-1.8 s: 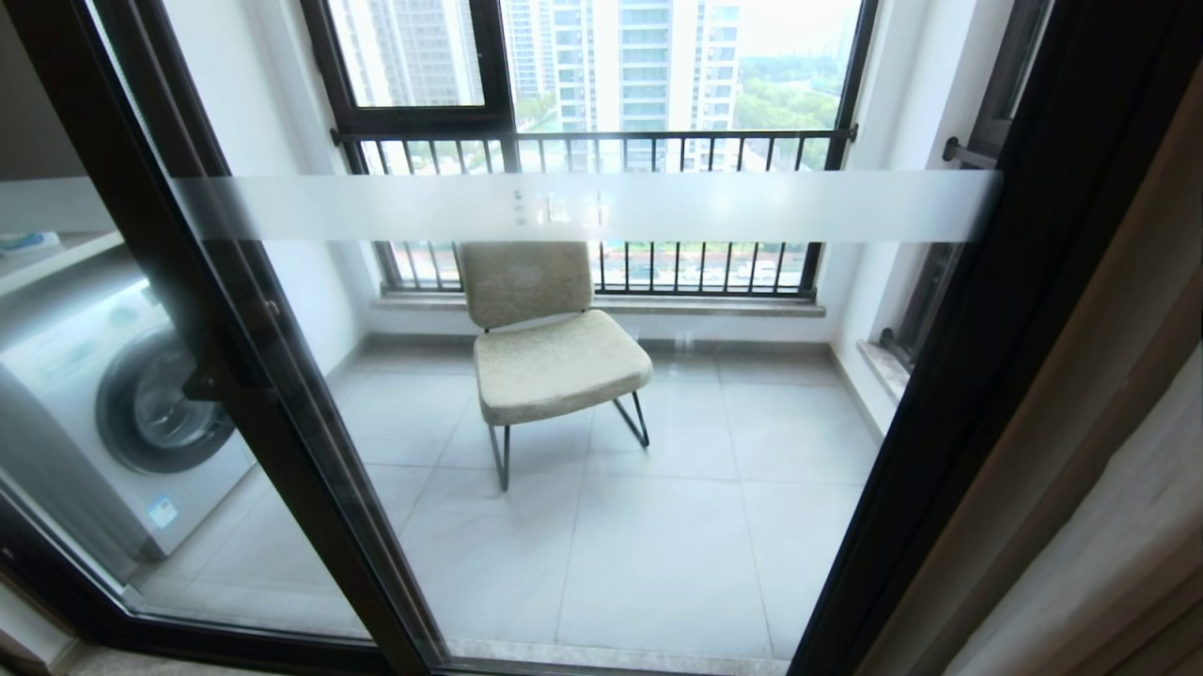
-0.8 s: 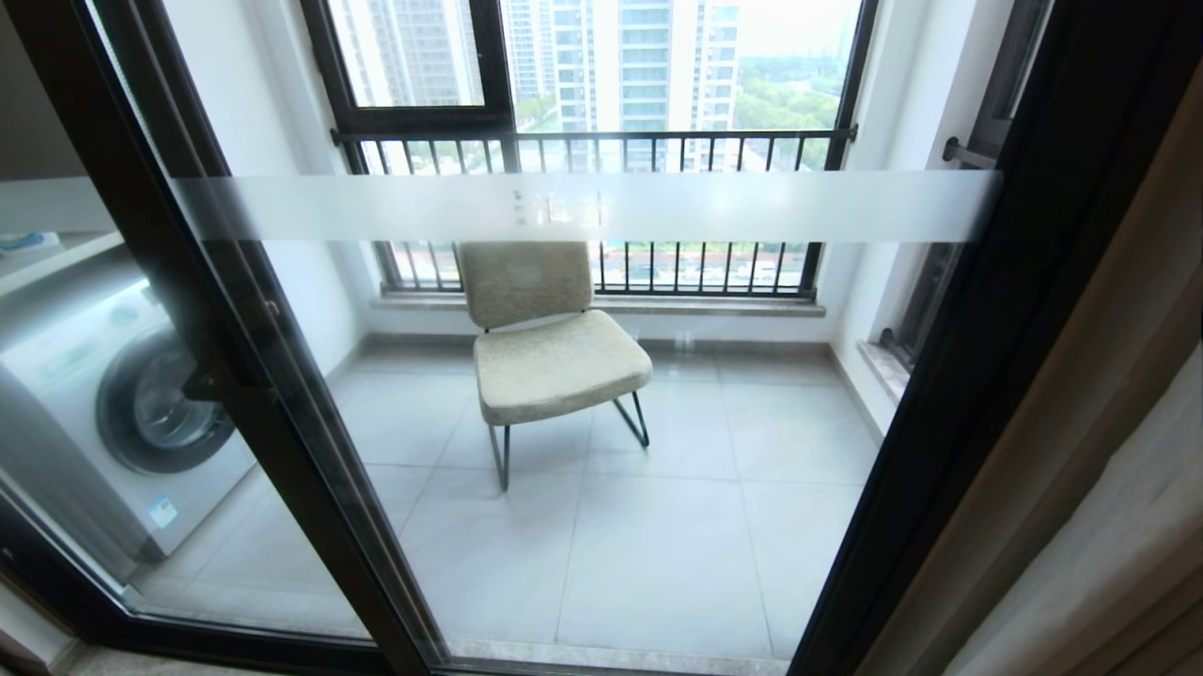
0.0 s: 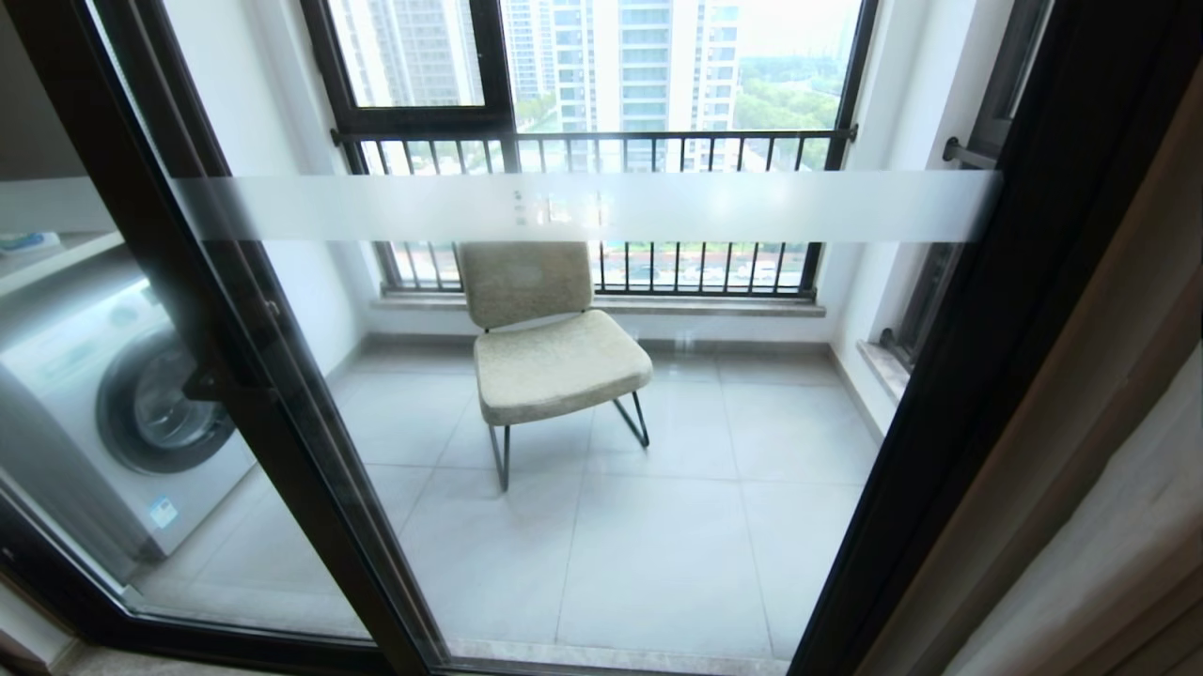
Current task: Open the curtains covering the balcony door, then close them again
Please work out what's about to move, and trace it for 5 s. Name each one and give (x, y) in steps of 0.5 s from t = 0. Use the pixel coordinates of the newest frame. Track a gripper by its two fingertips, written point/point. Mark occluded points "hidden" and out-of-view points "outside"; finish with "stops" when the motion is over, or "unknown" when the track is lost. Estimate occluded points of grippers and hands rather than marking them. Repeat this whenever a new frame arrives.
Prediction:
sheer white curtain: (1133, 590) (1133, 590) (1133, 590) (1133, 590) (1133, 590) (1133, 590) (1133, 590) (1133, 590) (1133, 590) (1132, 587) (1117, 551)

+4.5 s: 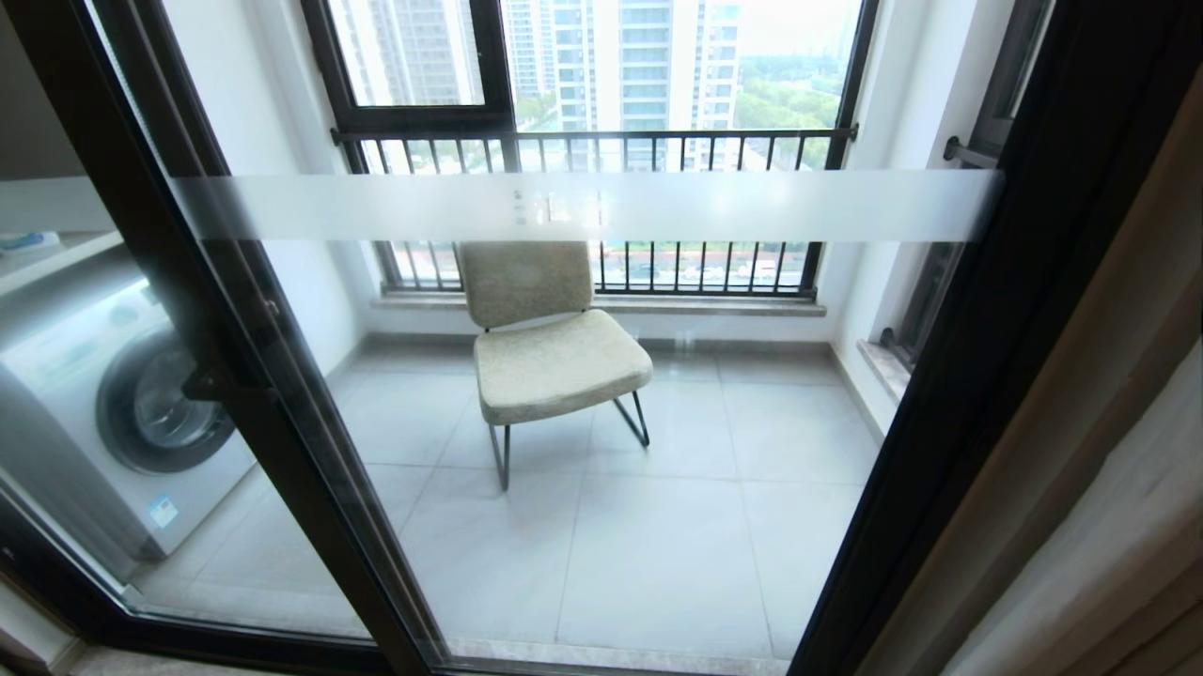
sheer white curtain: (1133, 590) (1118, 553) (1103, 516) (1079, 468) (1070, 442) stops

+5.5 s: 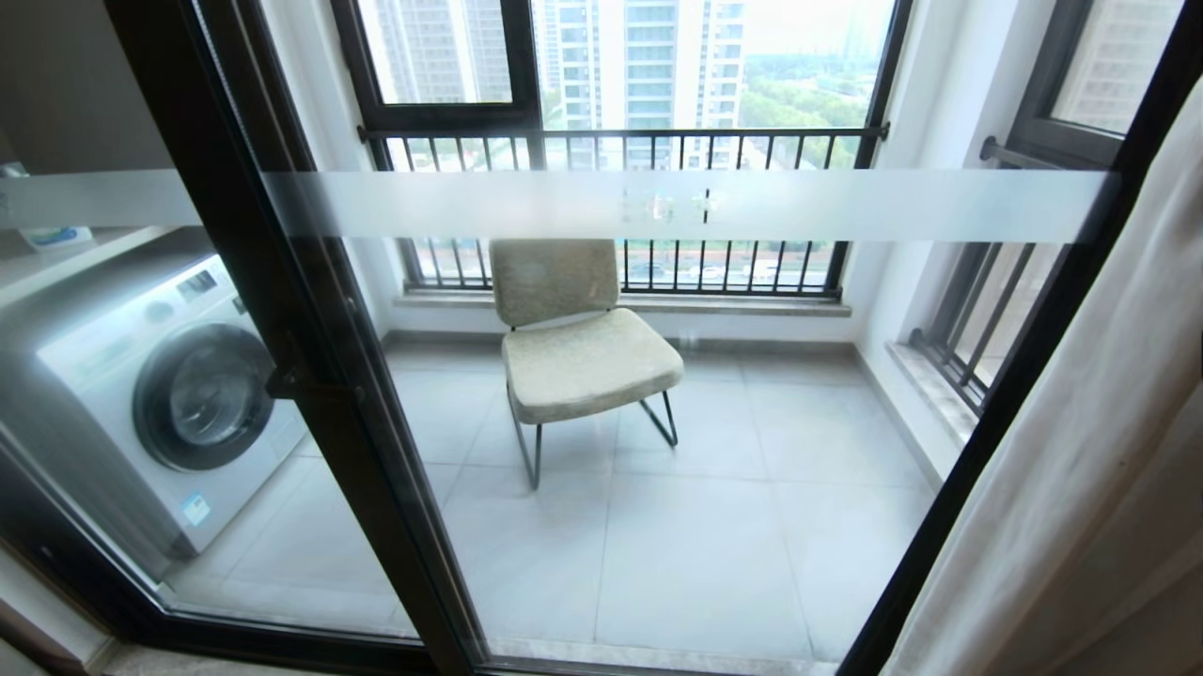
sheer white curtain: (1086, 436) (1092, 428) (1085, 428) (1083, 429) (1082, 429) (1078, 425) (1071, 421) stops

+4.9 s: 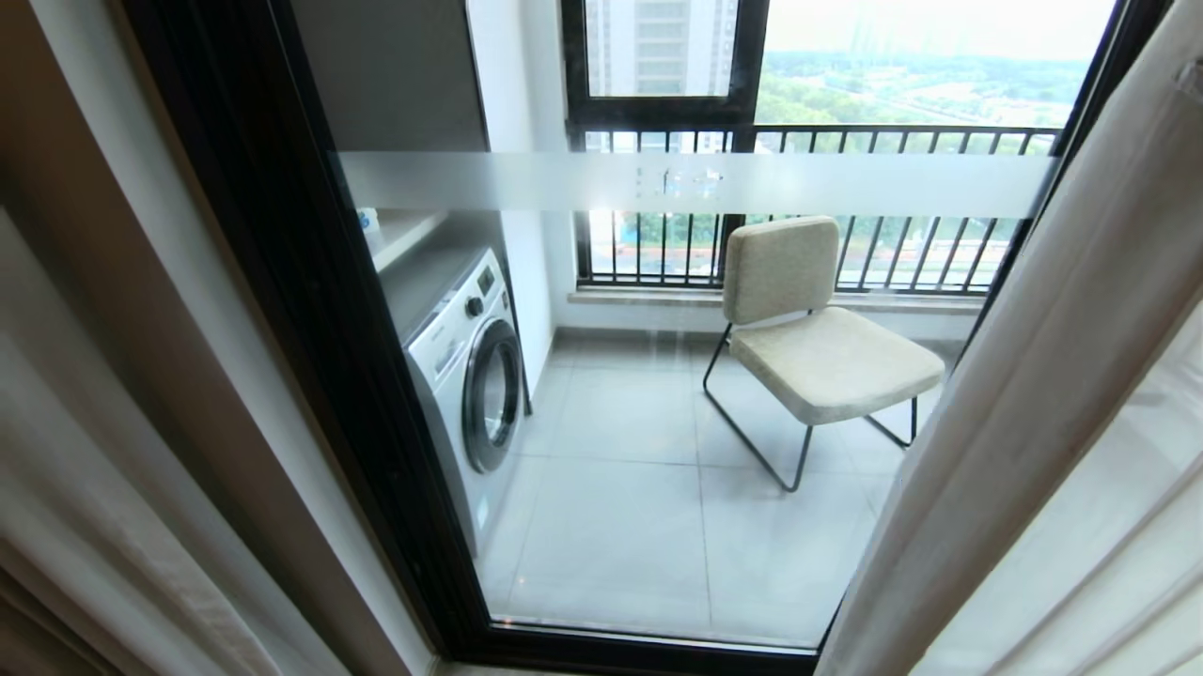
sheer white curtain: (1066, 424) (1059, 420) (1043, 402) (1014, 367) (993, 375) (1007, 400) (1043, 422) (1072, 439) (1088, 467) (1097, 494) (1098, 503)
black robot gripper: (1179, 79)/(1188, 68) (1164, 75)/(1174, 64) (1088, 69)/(1098, 57) (927, 59)/(938, 48) (907, 75)/(918, 64) (1033, 51)/(1044, 40) (1152, 48)/(1163, 38) (1174, 56)/(1184, 46) (1157, 63)/(1168, 52) outside outside

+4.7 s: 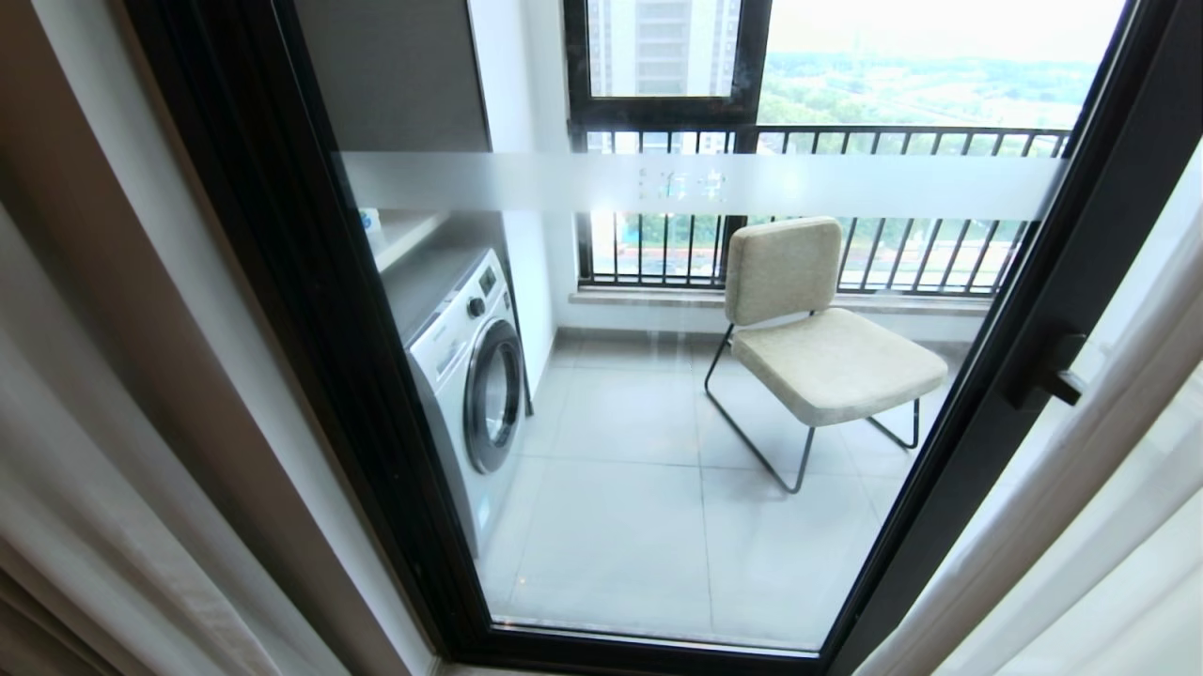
sheer white curtain: (1100, 507) (1097, 499) (1094, 490) stops

